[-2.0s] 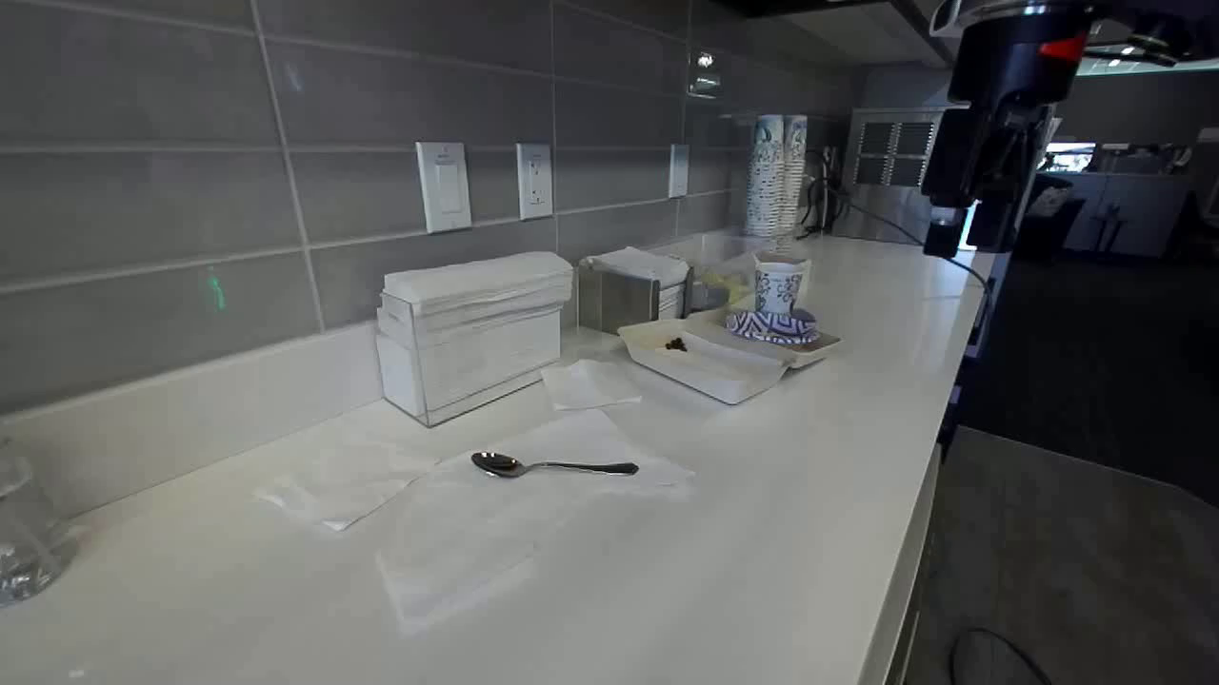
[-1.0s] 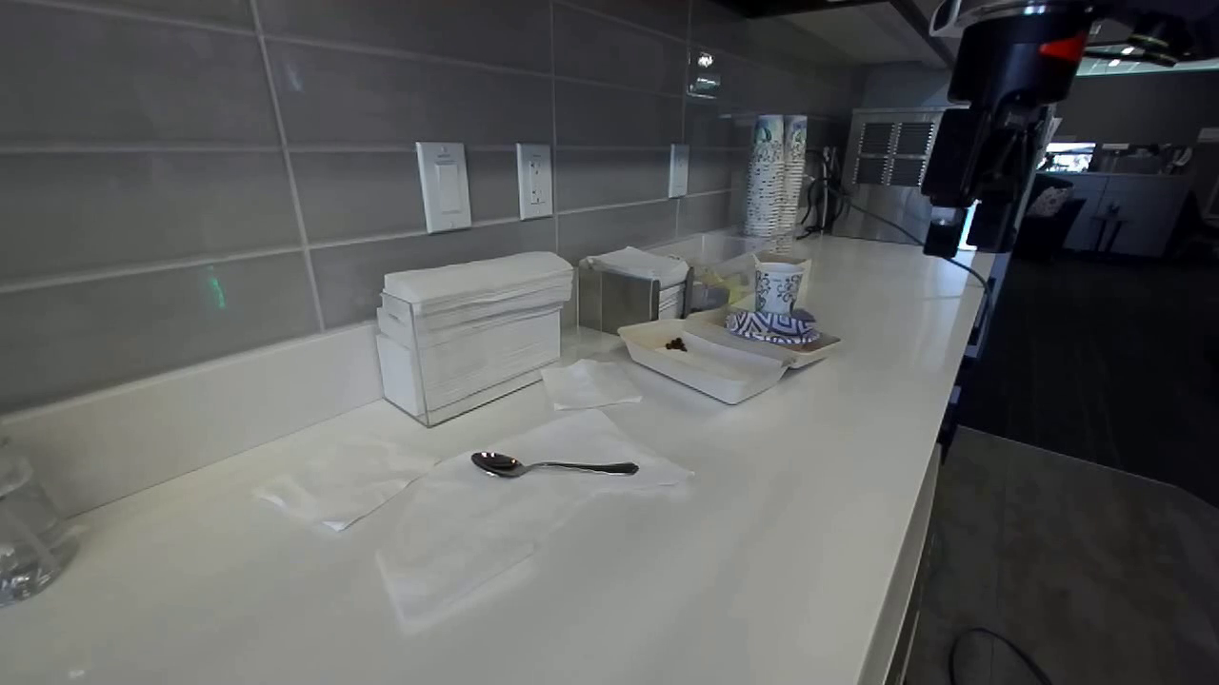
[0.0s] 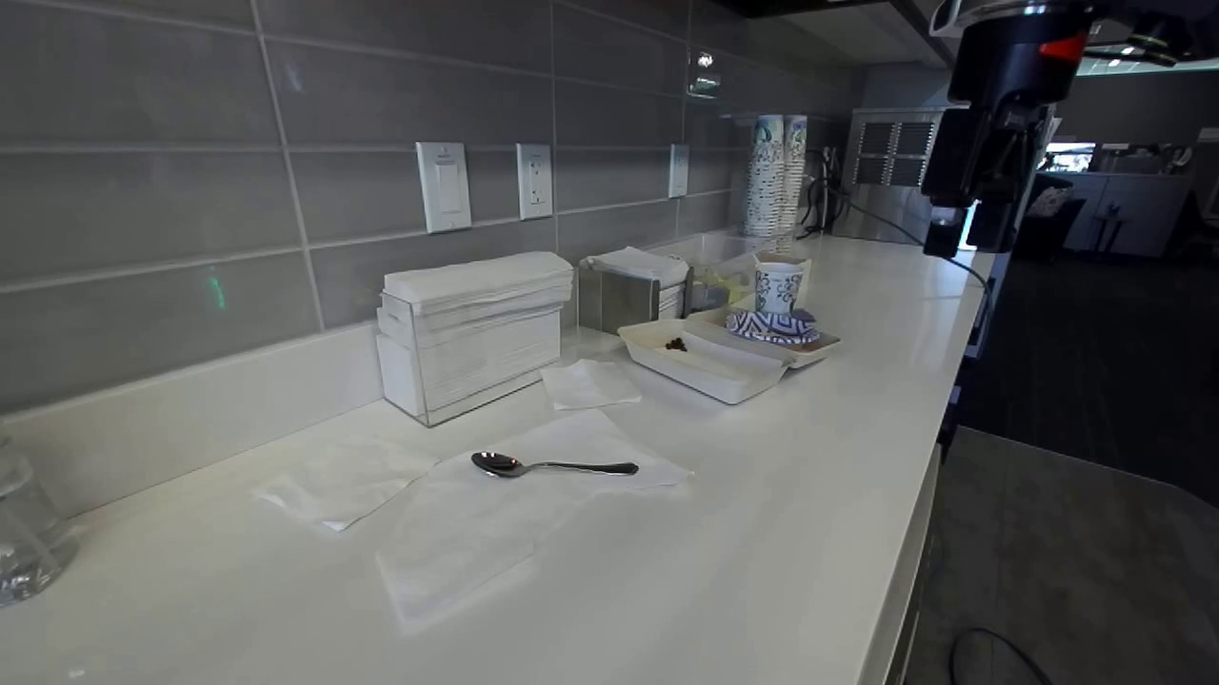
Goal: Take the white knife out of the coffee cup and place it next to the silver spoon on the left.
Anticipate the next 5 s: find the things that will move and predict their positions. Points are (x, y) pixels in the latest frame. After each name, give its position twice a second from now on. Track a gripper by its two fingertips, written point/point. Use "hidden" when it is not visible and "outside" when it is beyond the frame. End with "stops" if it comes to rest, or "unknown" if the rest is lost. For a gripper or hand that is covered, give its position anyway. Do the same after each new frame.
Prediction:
gripper: (978, 247)/(941, 257) (978, 247)/(941, 257) (966, 232)/(922, 237) (900, 195)/(843, 200) (892, 188)/(833, 205) (864, 187)/(805, 205) (828, 201)/(773, 218) (817, 207)/(765, 225) (817, 205)/(765, 223) (818, 204)/(767, 223) (804, 220)/(757, 238)

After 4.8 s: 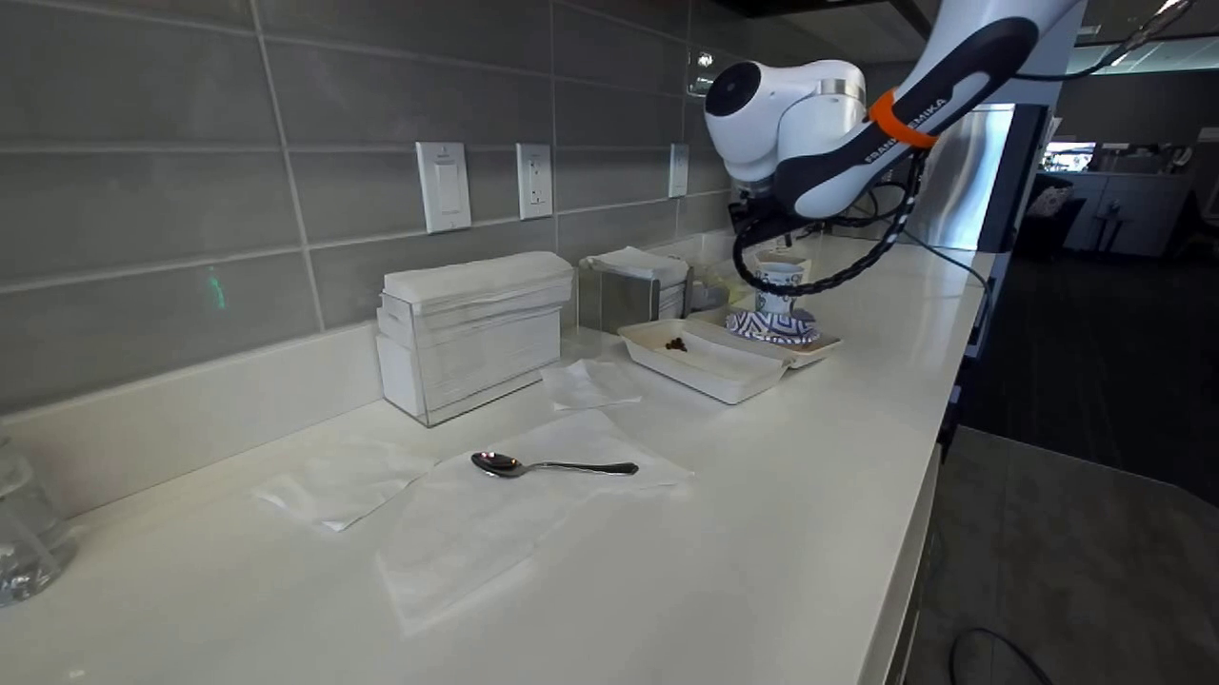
gripper: (809, 214)/(760, 233) (794, 231)/(763, 243) (779, 238)/(759, 246) (766, 245)/(749, 251) (765, 250)/(754, 254) (760, 250)/(760, 250) (771, 246)/(755, 253) (762, 246)/(761, 247) (757, 221)/(755, 222) (760, 195)/(759, 196) (723, 194)/(722, 195)

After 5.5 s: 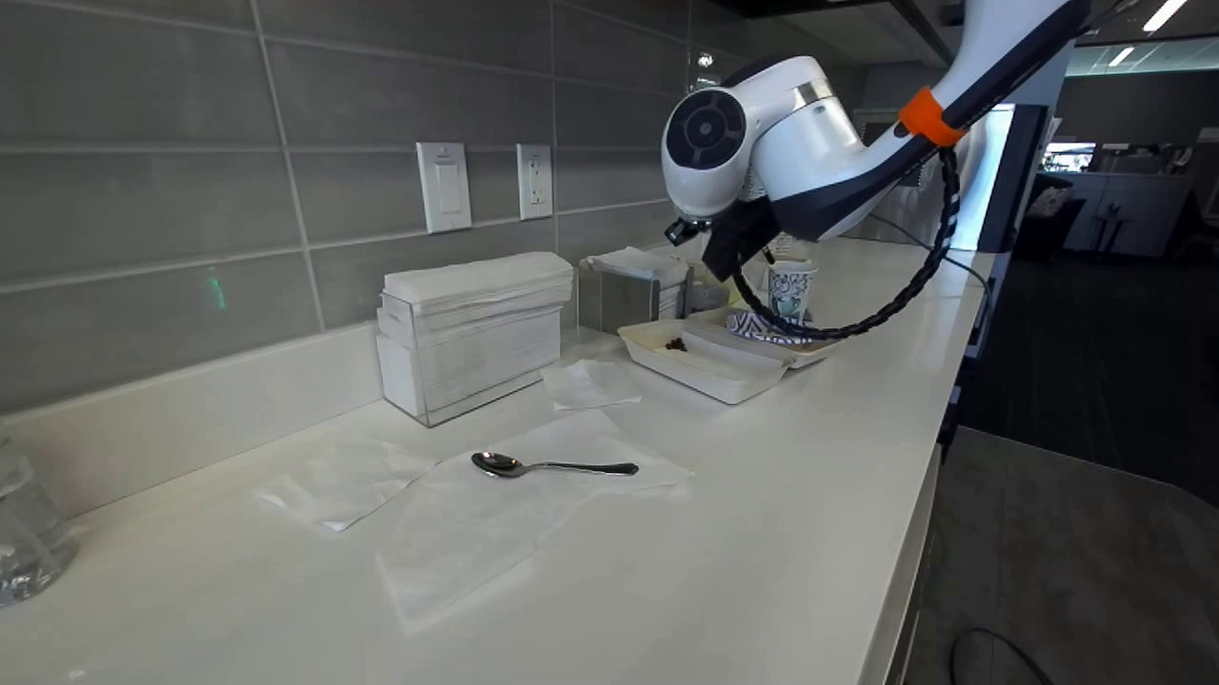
white plastic knife: (728, 270) (674, 279) (608, 322) (575, 379) (571, 388) (564, 414) (575, 422) (572, 423) (555, 431) (547, 452) (545, 460)
gripper: (702, 223)/(701, 224) (657, 239)/(656, 240) (571, 281)/(569, 283) (526, 343)/(525, 344) (523, 349)/(522, 351) (510, 377)/(509, 379) (520, 392)/(518, 394) (518, 396)/(517, 398) (498, 412)/(498, 414) (491, 416)/(483, 436) (478, 381)/(456, 447)

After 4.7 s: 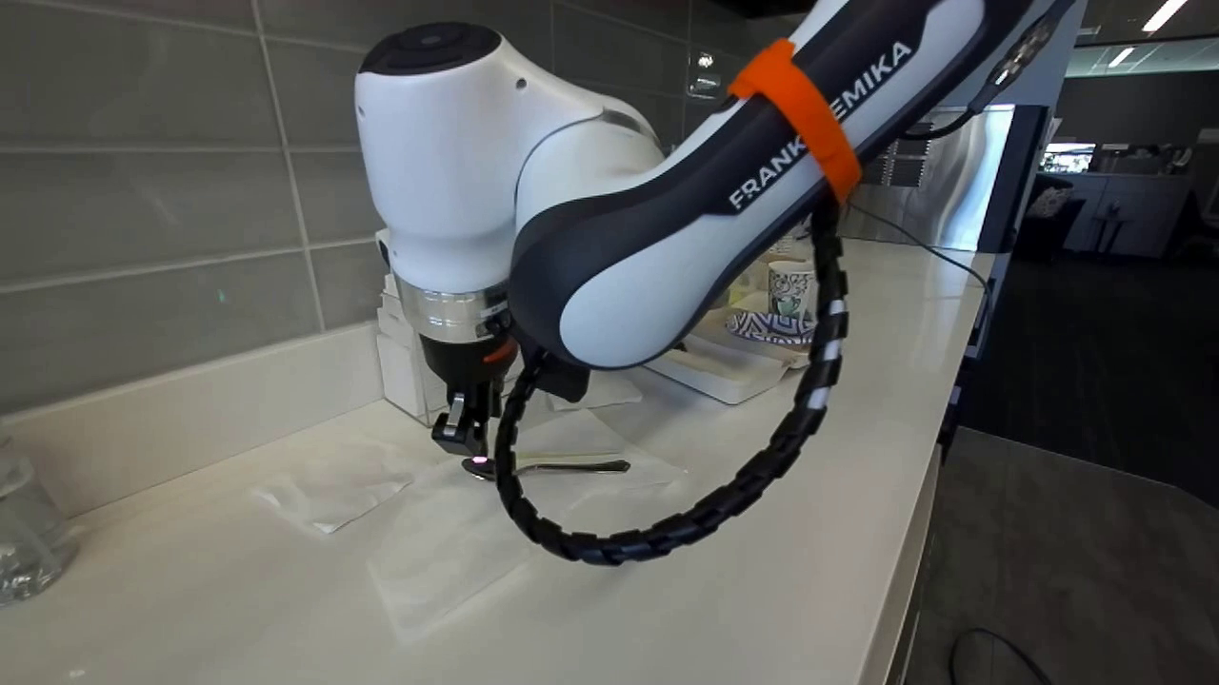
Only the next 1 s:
gripper: (489, 411)/(477, 446) (481, 353)/(456, 429) (549, 301)/(501, 347)

